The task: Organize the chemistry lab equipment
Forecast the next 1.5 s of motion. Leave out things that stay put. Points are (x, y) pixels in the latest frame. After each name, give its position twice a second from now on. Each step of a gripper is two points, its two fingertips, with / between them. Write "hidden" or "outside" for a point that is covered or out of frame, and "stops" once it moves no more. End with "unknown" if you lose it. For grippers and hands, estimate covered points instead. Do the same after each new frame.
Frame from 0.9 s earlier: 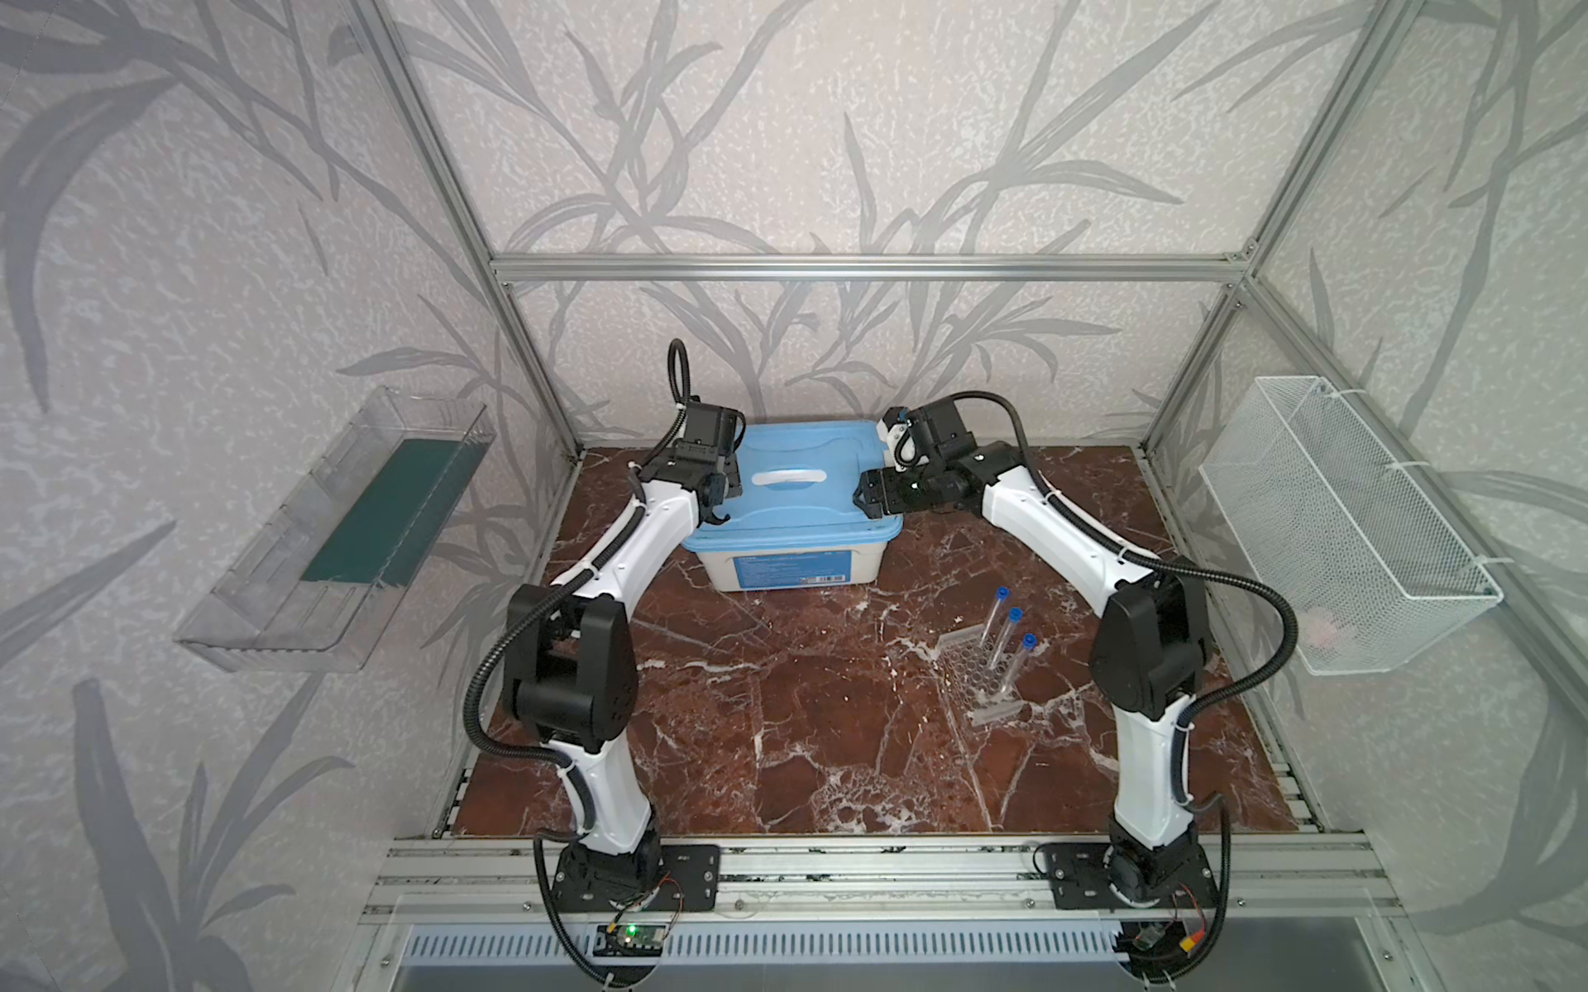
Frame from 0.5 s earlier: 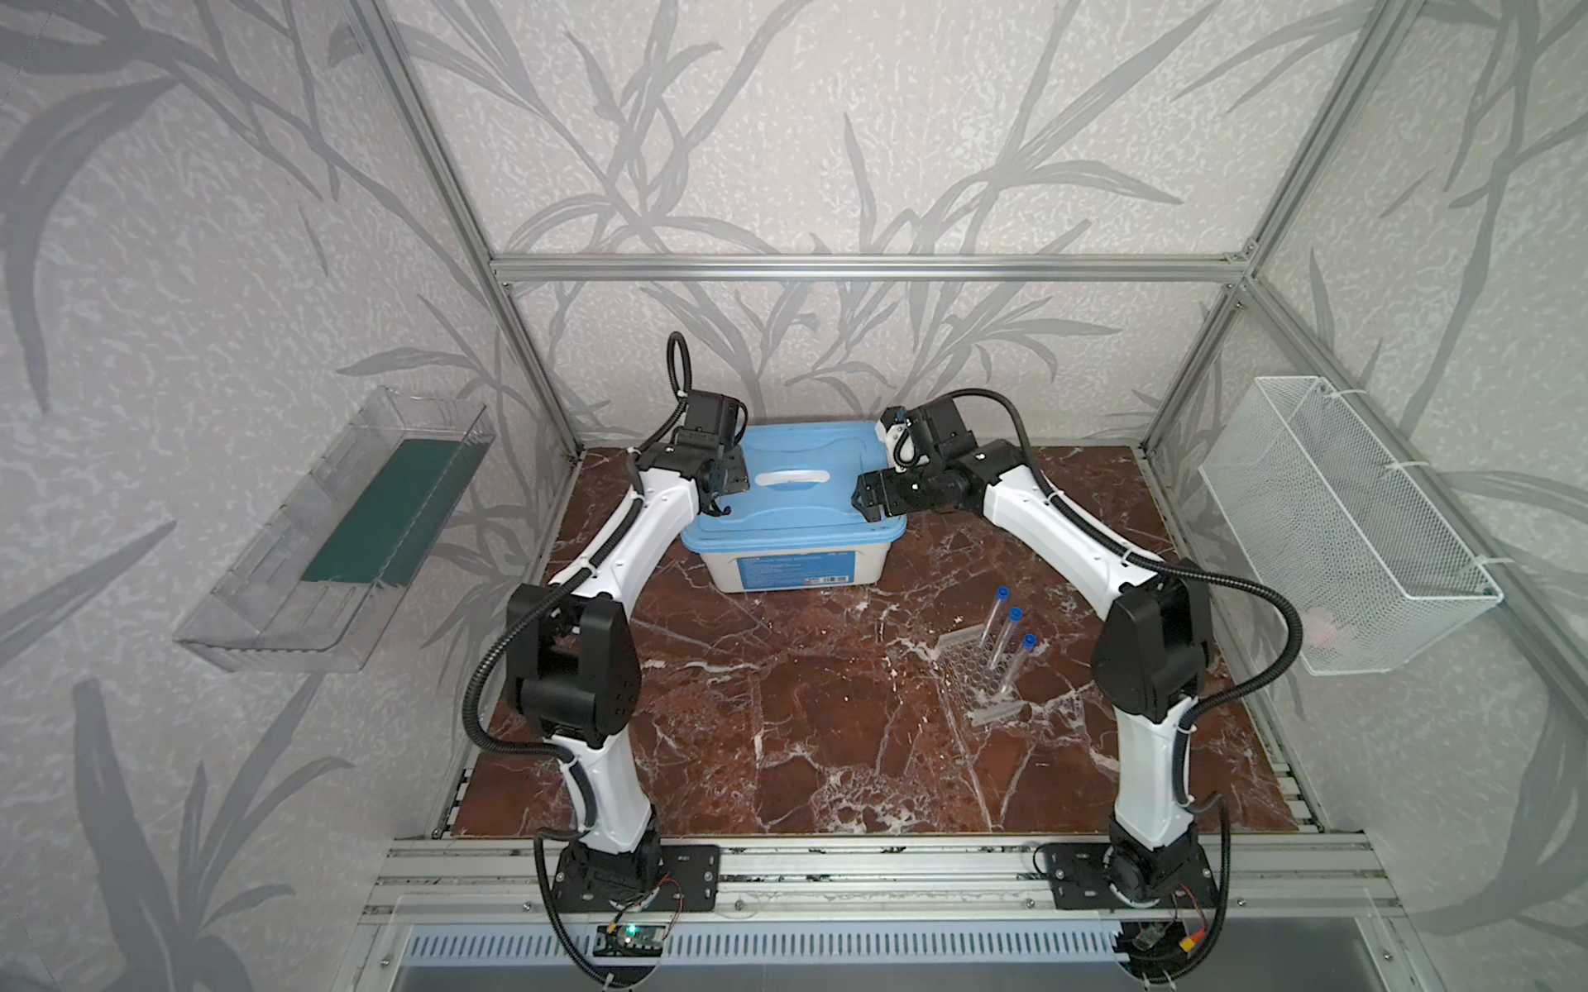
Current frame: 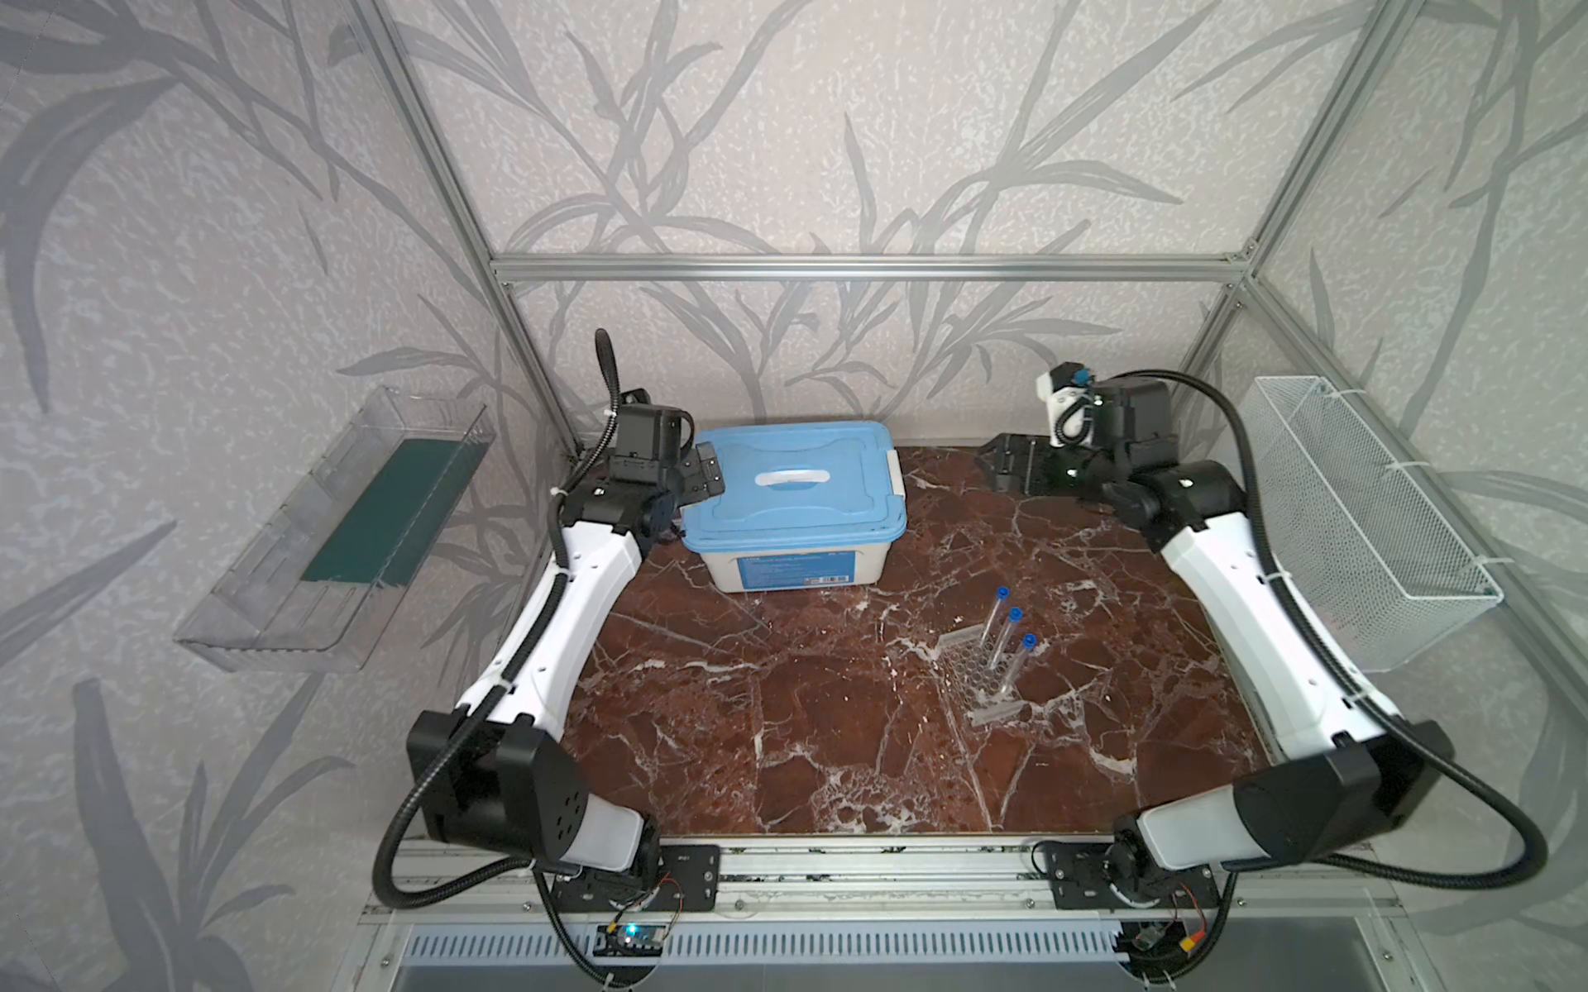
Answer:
robot's left gripper: (638, 482)/(704, 464) (605, 602)/(668, 578) (597, 595)/(658, 577) (620, 593)/(680, 582)
robot's right gripper: (976, 457)/(1034, 459) (1062, 586)/(1124, 606) (1048, 593)/(1106, 603) (1021, 585)/(1079, 582)

